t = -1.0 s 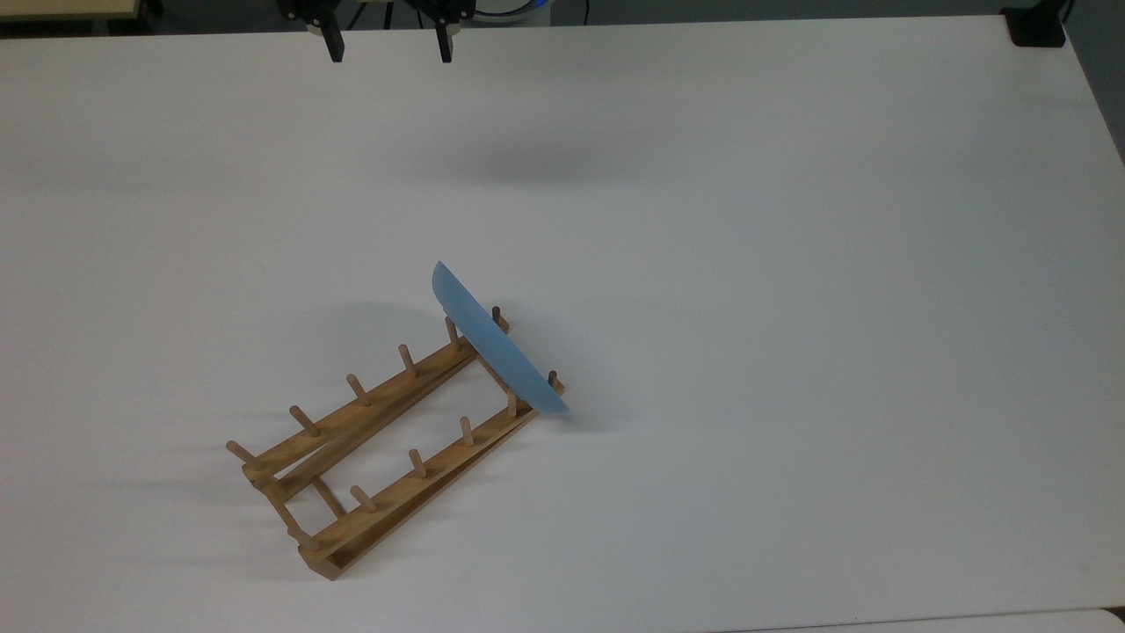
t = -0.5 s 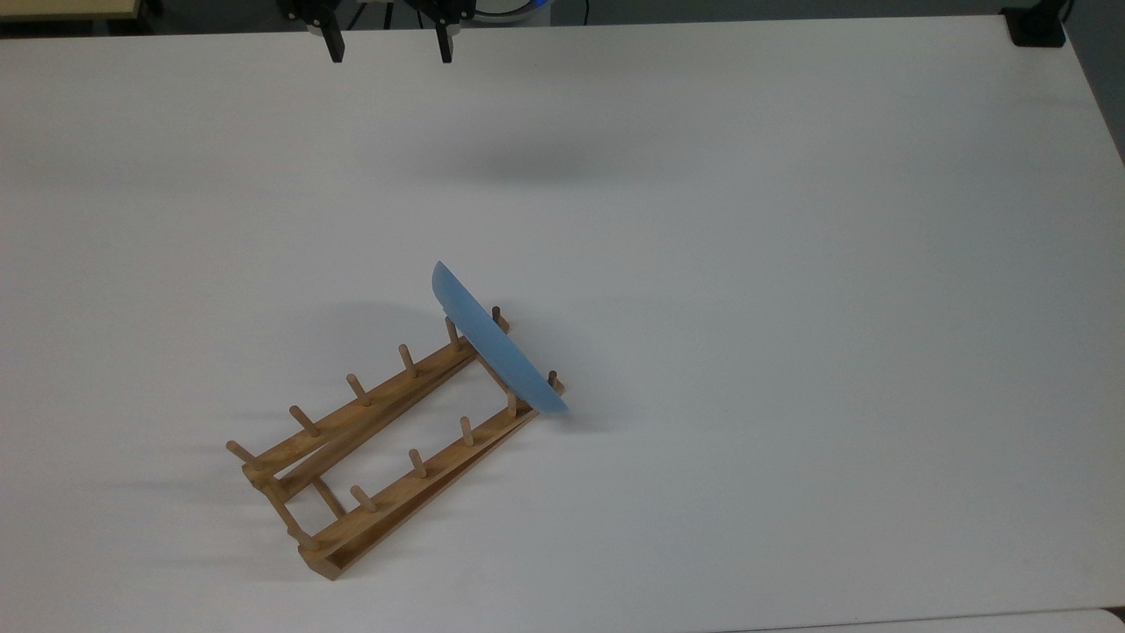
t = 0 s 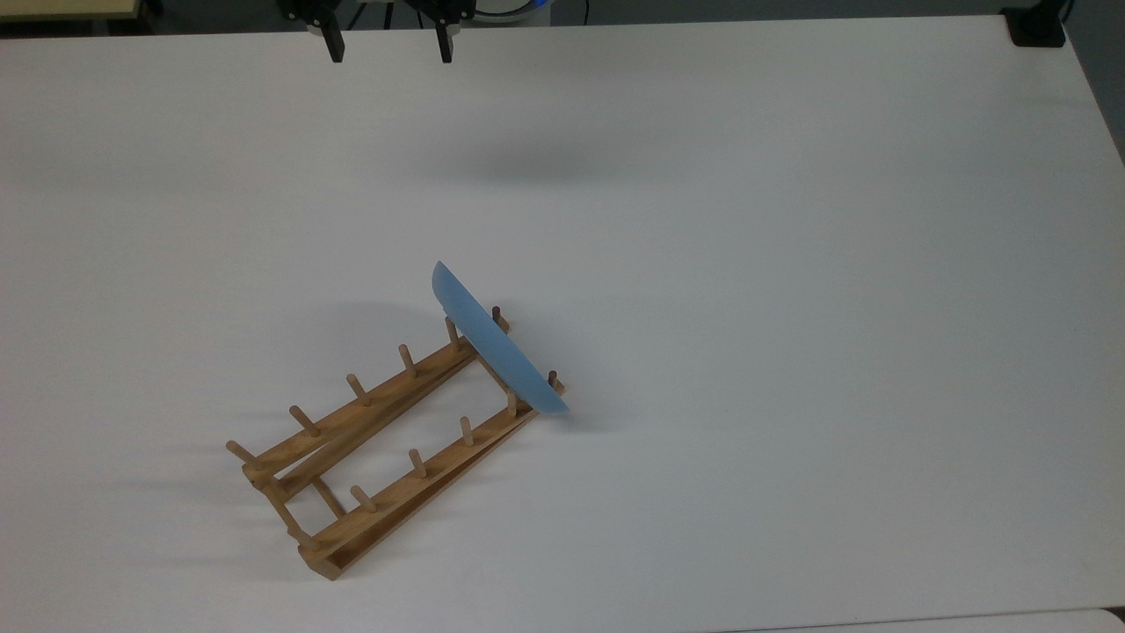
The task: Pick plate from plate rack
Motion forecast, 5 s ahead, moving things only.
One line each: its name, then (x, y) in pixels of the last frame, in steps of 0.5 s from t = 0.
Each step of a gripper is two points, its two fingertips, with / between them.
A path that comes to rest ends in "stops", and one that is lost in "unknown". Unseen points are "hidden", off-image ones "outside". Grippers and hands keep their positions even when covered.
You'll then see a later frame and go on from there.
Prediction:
blue plate: (501, 339) (501, 339) (501, 339) (501, 339) (501, 339) (501, 339) (501, 339) (503, 339) (514, 381) (544, 357) (538, 319)
wooden plate rack: (399, 445) (399, 445) (399, 445) (399, 445) (399, 445) (399, 445) (399, 445) (399, 445) (405, 467) stops
gripper: (345, 58)/(444, 59) (345, 58)/(444, 59) (342, 60)/(441, 56) (330, 62)/(430, 52) (332, 112)/(435, 114) (354, 197)/(459, 205) (401, 276)/(491, 294) (433, 301)/(483, 312) (459, 308)/(469, 310) (459, 303)/(465, 305) (445, 269)/(450, 271)

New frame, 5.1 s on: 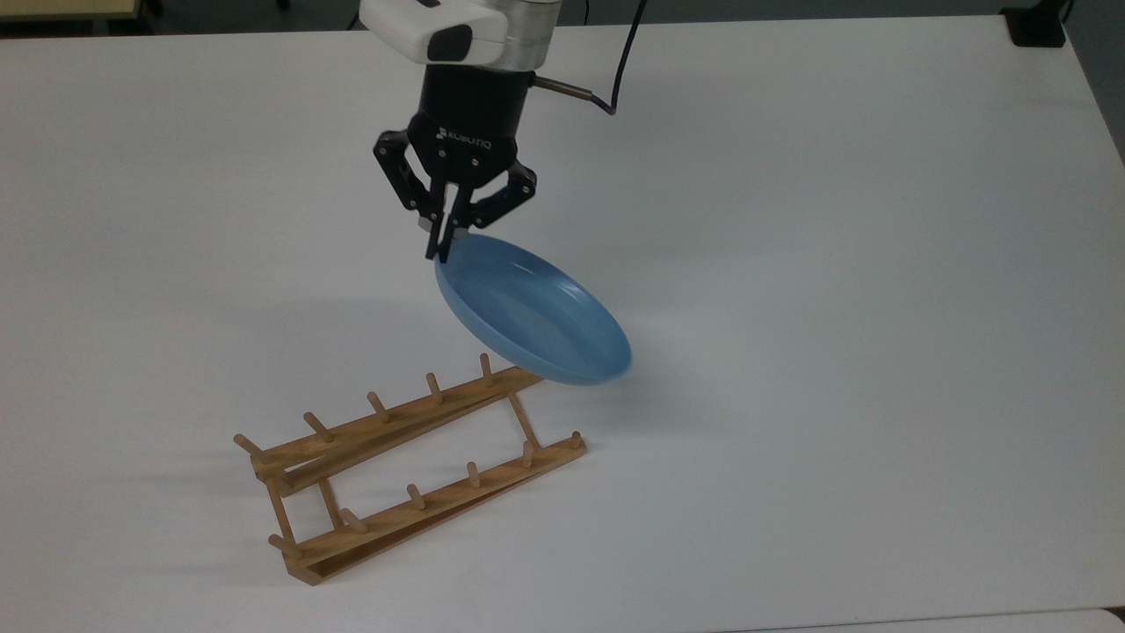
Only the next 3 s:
blue plate: (534, 308) (493, 173) (449, 112) (439, 183) (436, 213) stops
gripper: (433, 255)/(438, 256) (382, 122)/(387, 122) (358, 120)/(362, 119) (350, 189)/(353, 188) (354, 223)/(357, 223) (296, 210)/(354, 202) (317, 50)/(404, 62)

